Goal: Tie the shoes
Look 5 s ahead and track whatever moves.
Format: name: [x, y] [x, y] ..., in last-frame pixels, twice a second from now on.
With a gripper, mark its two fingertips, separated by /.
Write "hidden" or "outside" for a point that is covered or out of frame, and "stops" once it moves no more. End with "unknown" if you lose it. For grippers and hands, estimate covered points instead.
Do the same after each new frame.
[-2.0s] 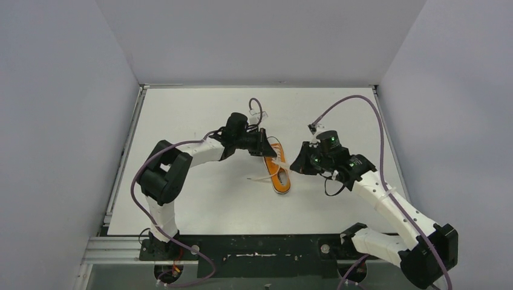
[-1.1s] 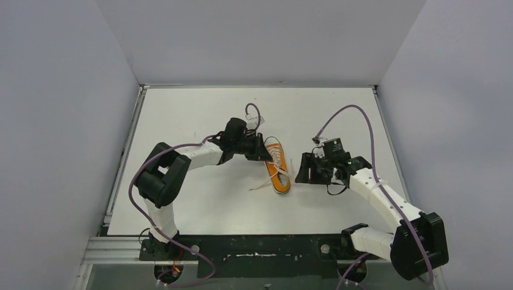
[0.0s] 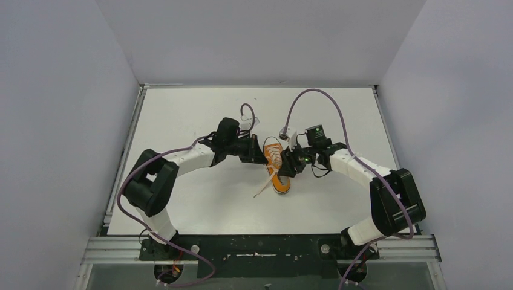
robot's right gripper: [278, 173]/[282, 167] [282, 171]/[283, 170] [281, 172]/[282, 171] [281, 171]/[282, 170] [280, 170]/[281, 170] [279, 169]/[280, 168] [276, 157]/[280, 155] [274, 162]/[277, 160] stops

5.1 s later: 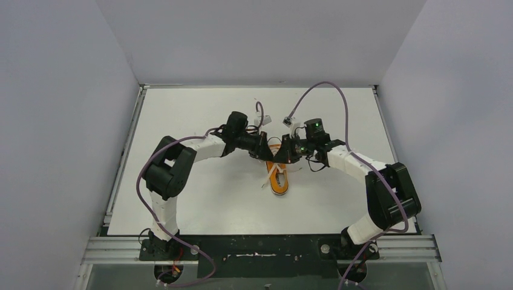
robot's left gripper: [276, 159]/[276, 159] [276, 158]/[276, 158] [275, 158]/[275, 158] [275, 160]/[275, 160] [275, 159]/[275, 159] [276, 158]/[276, 158] [277, 158]/[277, 158] [271, 159]/[273, 160] [270, 162]/[270, 162] [267, 167]/[267, 167] [265, 168]/[265, 168]
robot's right gripper: [272, 161]/[273, 160] [277, 158]/[284, 157] [280, 154]/[284, 154] [275, 157]/[277, 157] [273, 158]/[276, 158] [273, 158]/[276, 158] [278, 157]/[279, 157] [282, 160]/[283, 160] [284, 157]/[285, 157] [286, 163]/[288, 163] [286, 160]/[291, 159]

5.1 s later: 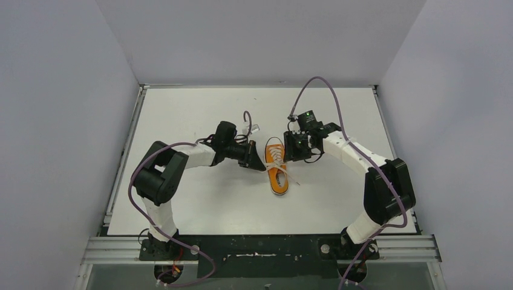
robot's left gripper: [266, 169]/[266, 169] [267, 169]/[267, 169] [267, 169]/[267, 169] [266, 170]/[266, 170] [266, 171]/[266, 171] [266, 171]/[266, 171] [266, 171]/[266, 171] [262, 179]/[262, 179] [258, 182]/[258, 182] [257, 181]/[257, 181] [229, 170]/[245, 171]
robot's right gripper: [284, 160]/[293, 160] [284, 155]/[292, 156] [280, 158]/[286, 159] [284, 156]/[288, 157] [281, 159]/[287, 161] [279, 160]/[286, 163] [281, 158]/[282, 158] [285, 153]/[286, 153] [290, 154]/[291, 155] [294, 157]/[295, 158] [294, 147]/[314, 152]

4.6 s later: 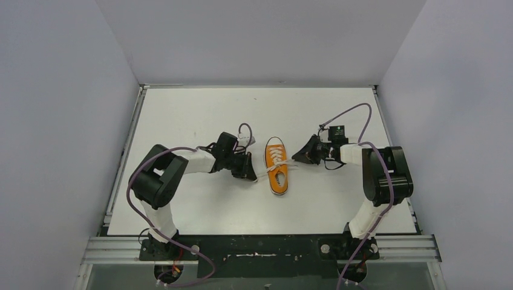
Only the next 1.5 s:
robot's left gripper: [256, 180]/[256, 180] [224, 168]/[242, 170] [222, 167]/[238, 169] [231, 153]/[246, 158]
robot's right gripper: [294, 157]/[295, 158] [297, 144]/[319, 148] [319, 136]/[346, 138] [333, 138]/[362, 138]

